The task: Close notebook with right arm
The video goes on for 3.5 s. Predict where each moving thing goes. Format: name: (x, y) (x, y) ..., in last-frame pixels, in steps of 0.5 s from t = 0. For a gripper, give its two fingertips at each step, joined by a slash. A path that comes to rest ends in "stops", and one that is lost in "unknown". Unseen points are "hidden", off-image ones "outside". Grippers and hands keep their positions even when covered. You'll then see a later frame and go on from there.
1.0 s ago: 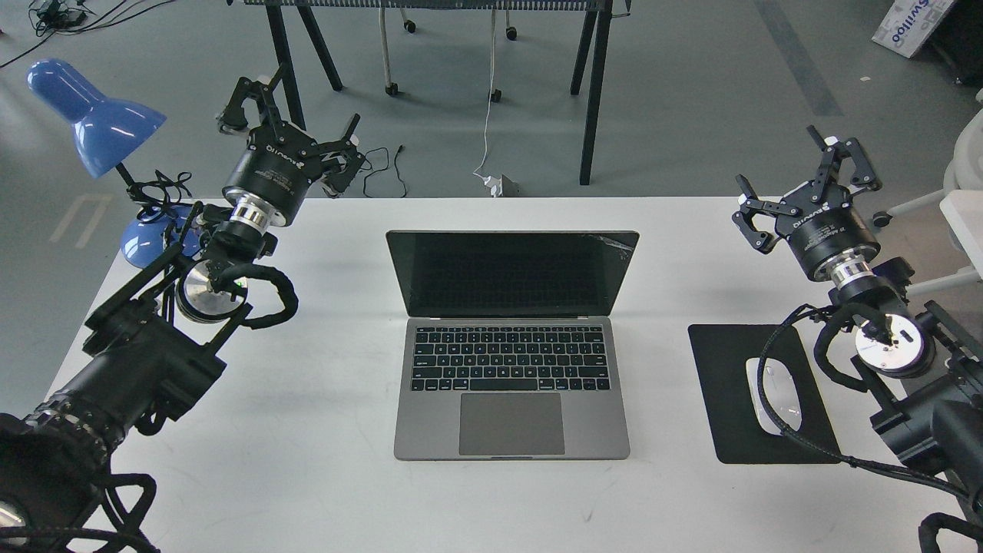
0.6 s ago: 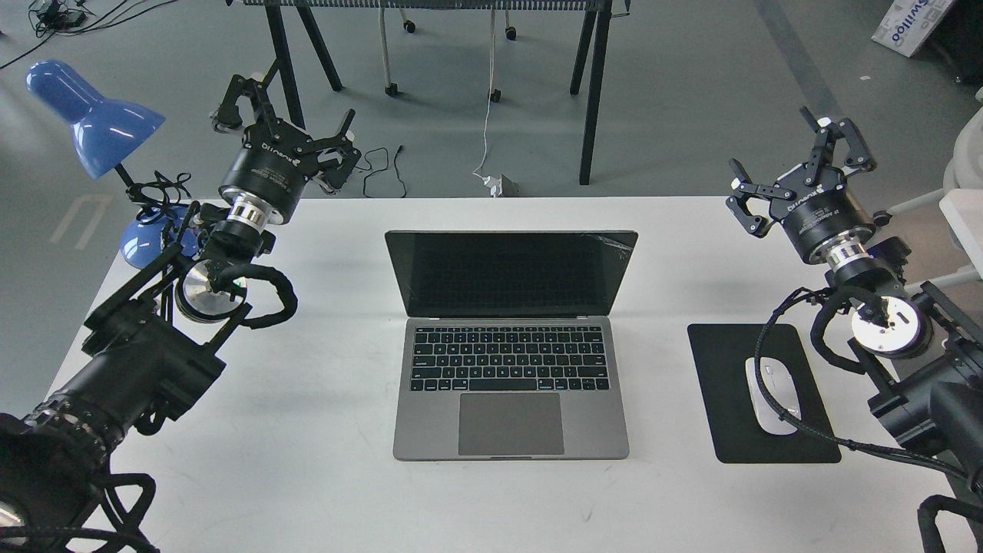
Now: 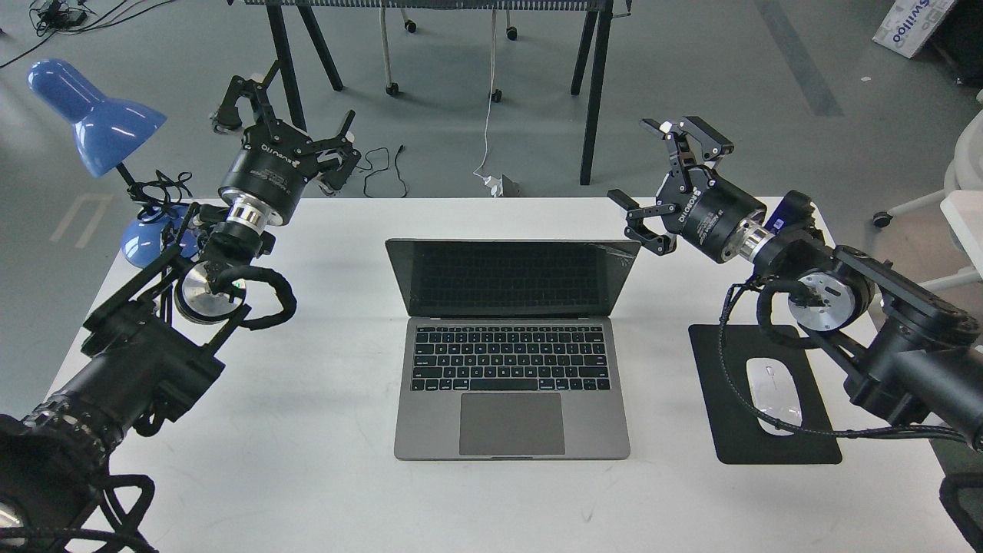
grey laptop: (511, 349) (511, 367) (511, 387) stops
robot's right gripper: (646, 126)/(615, 191) (629, 178)/(611, 243) (590, 259)/(591, 318) (591, 326)/(606, 377) (594, 339)/(612, 388) (591, 350)/(611, 397) (588, 341)/(608, 388) (704, 106)/(674, 171)

